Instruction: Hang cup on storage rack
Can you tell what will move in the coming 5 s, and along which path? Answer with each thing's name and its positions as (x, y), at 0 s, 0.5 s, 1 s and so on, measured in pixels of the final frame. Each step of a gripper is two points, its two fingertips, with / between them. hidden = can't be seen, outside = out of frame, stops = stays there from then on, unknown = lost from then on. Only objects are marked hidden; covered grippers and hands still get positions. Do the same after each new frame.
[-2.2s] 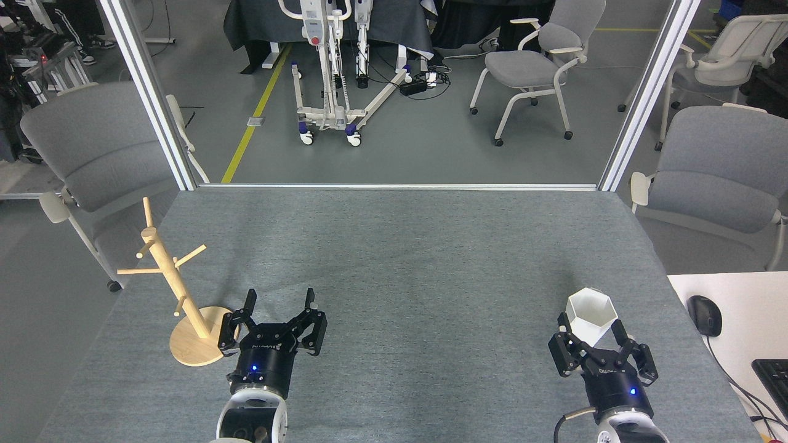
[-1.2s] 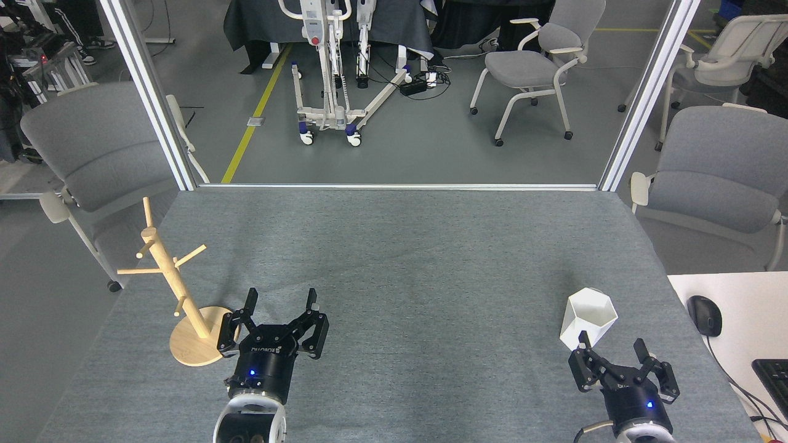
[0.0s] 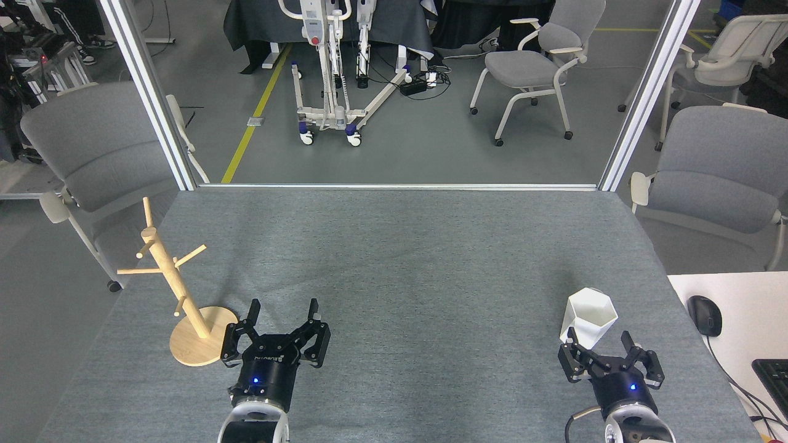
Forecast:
white hexagonal cup: (587, 319) (587, 319) (587, 319) (587, 319) (586, 317) (587, 303) (553, 275) (510, 244) (480, 271) (459, 286) (449, 296)
robot's left gripper: (251, 298)/(304, 295) (253, 299)/(306, 297) (254, 297)/(307, 295) (254, 298)/(306, 295) (257, 298)/(309, 296) (259, 297)/(311, 295) (262, 296)/(314, 295) (361, 289)/(409, 319) (421, 281)/(458, 322) (441, 280)/(477, 321) (462, 293)/(462, 293)
robot's right gripper: (621, 334)/(572, 333) (616, 324)/(568, 322) (614, 314)/(566, 312) (616, 308)/(569, 306) (605, 303)/(569, 302) (597, 299)/(570, 299) (609, 229)/(578, 225) (526, 238)/(491, 231) (500, 263)/(465, 256) (481, 274)/(447, 270) (465, 293)/(422, 288)

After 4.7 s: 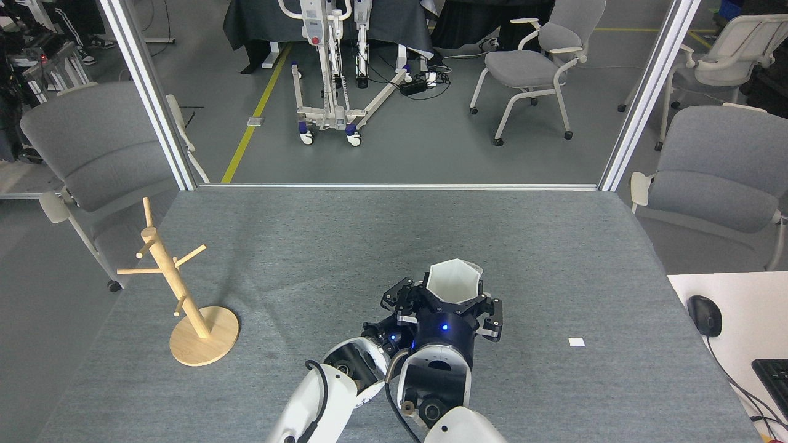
white hexagonal cup: (452, 292) (448, 299) (449, 307) (438, 320) (345, 342) (183, 362) (84, 319) (99, 296) (126, 295) (147, 297) (158, 295)
robot's left gripper: (440, 276)/(476, 315) (460, 297)/(460, 297) (459, 301)/(459, 301) (455, 317)/(455, 317) (363, 333)/(363, 333) (179, 356)/(179, 356) (79, 313)/(79, 313) (85, 283)/(85, 283) (109, 285)/(147, 296) (111, 296)/(167, 309) (148, 332)/(201, 340)
robot's right gripper: (470, 283)/(436, 279) (469, 296)/(418, 290) (469, 293)/(414, 288) (474, 241)/(412, 237) (604, 265)/(547, 265) (626, 315)/(570, 316) (622, 309)/(566, 312) (622, 298)/(566, 300) stops

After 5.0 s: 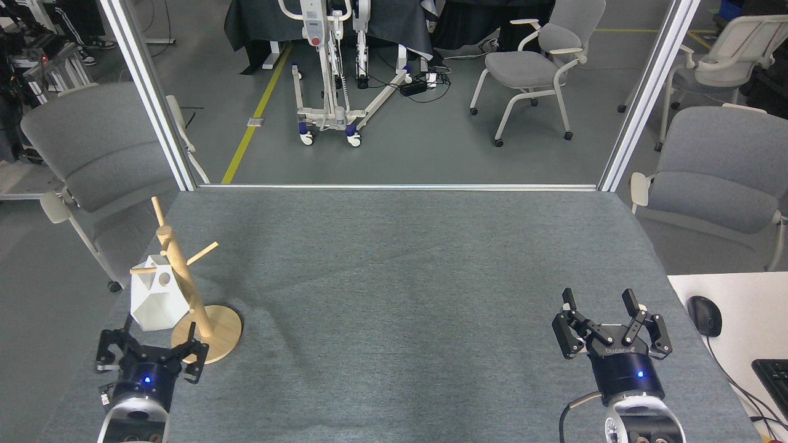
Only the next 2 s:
robot's left gripper: (141, 328)/(195, 336) (166, 341)/(217, 347) (258, 299)/(306, 303) (294, 270)/(347, 277) (296, 284)/(348, 288)
robot's right gripper: (622, 293)/(567, 295) (623, 292)/(567, 294) (621, 296)/(566, 298) (626, 284)/(572, 281) (621, 281)/(568, 278)

